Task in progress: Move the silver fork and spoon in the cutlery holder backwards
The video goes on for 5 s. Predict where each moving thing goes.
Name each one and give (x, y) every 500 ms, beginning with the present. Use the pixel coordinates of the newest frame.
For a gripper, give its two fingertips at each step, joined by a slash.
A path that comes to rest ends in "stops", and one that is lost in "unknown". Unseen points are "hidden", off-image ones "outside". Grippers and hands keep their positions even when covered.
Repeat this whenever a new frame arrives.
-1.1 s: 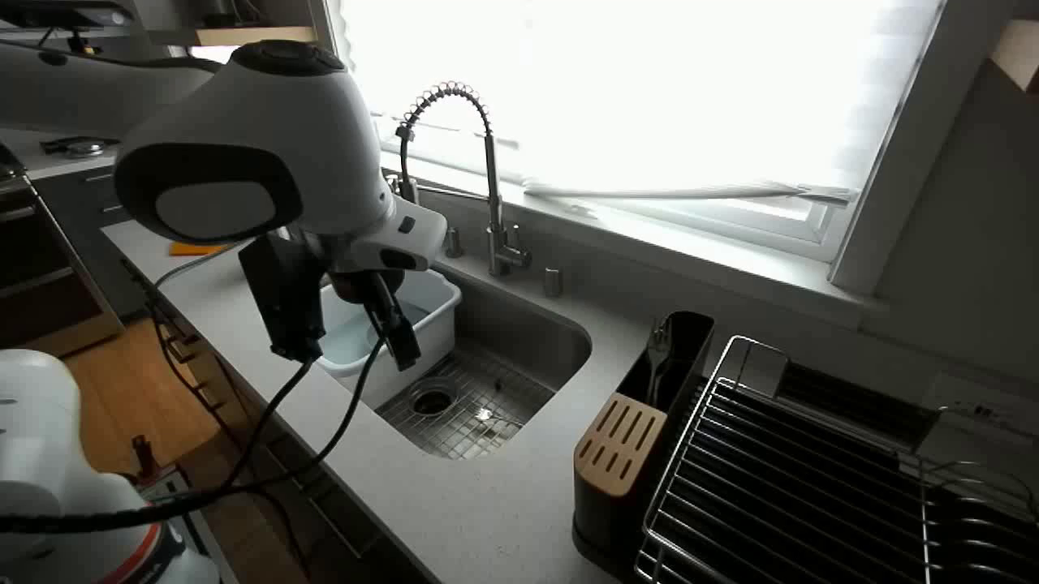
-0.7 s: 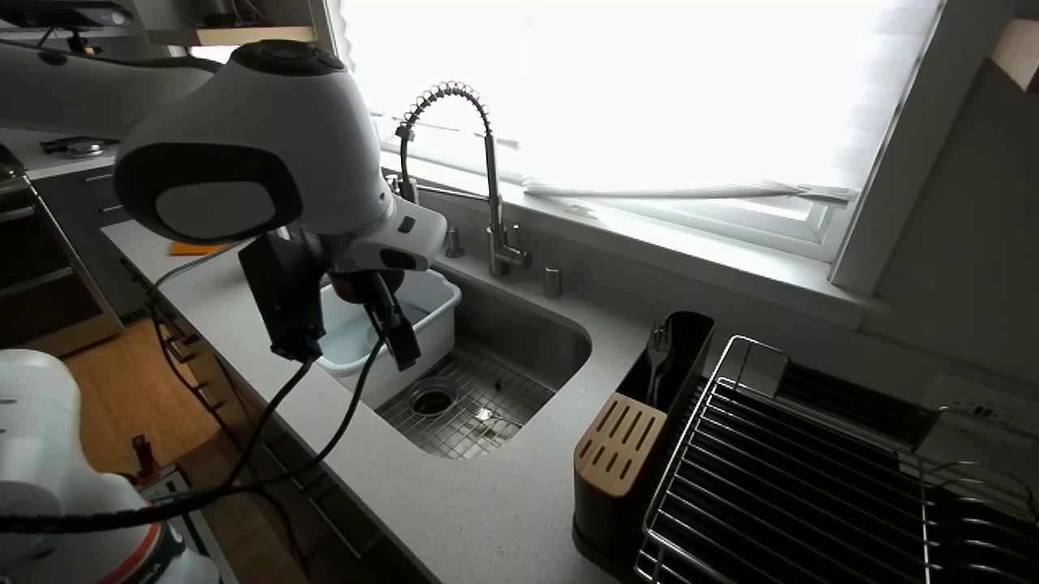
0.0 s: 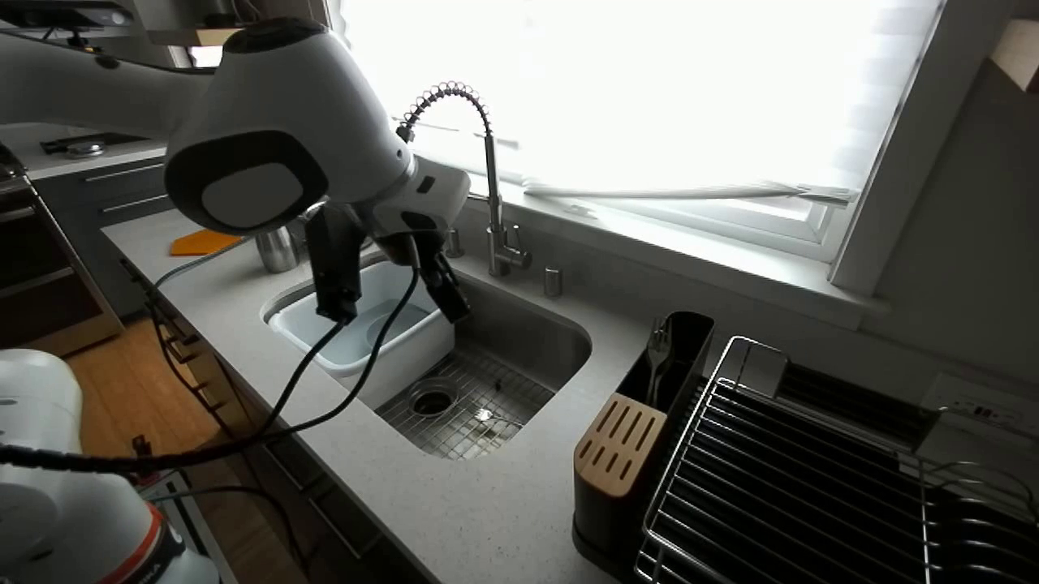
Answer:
gripper: (468, 322)/(448, 281) (546, 301)/(535, 258) (604, 333)/(607, 283) (626, 334)/(631, 287) (648, 340)/(652, 296) (669, 350)/(671, 318) (676, 356)/(678, 324) (670, 358)/(675, 324) (662, 356)/(668, 327) (668, 352)/(670, 344) (678, 342)/(679, 338)

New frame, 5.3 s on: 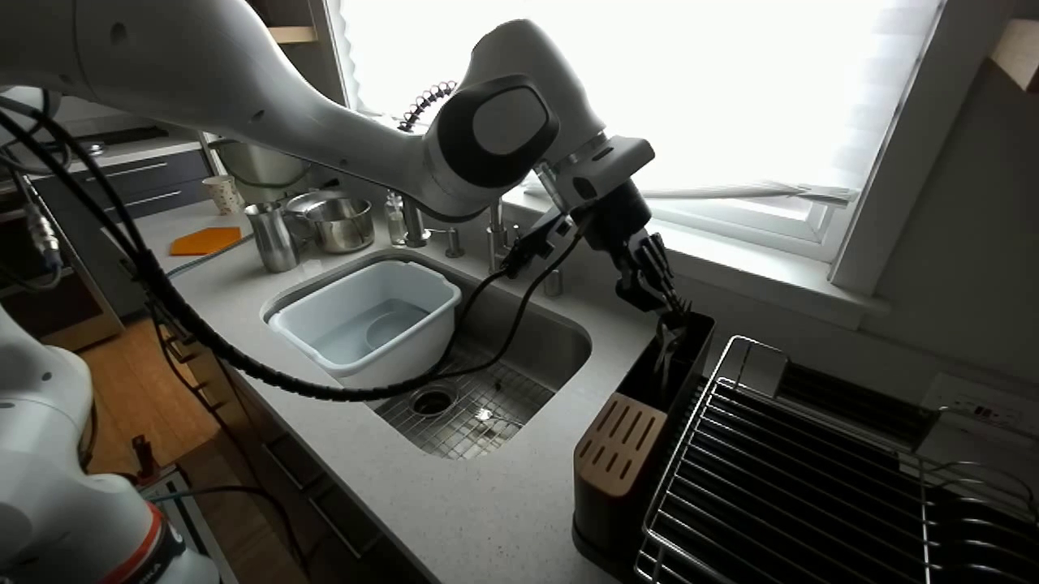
silver fork: (667, 357) (675, 311) (682, 266) (687, 247) (693, 260) (700, 284) (701, 310) (700, 335) (694, 337) stops
silver spoon: (661, 357) (664, 313) (671, 266) (676, 243) (684, 252) (691, 276) (692, 306) (688, 338) stops
gripper: (680, 327)/(681, 323) (682, 277)/(682, 272) (689, 213)/(689, 208) (690, 199)/(691, 193) (700, 212)/(702, 206) (711, 239)/(714, 233) (710, 255)/(714, 249) (702, 270)/(718, 237) (686, 266)/(707, 205) (671, 257)/(677, 204) (651, 258)/(648, 215)

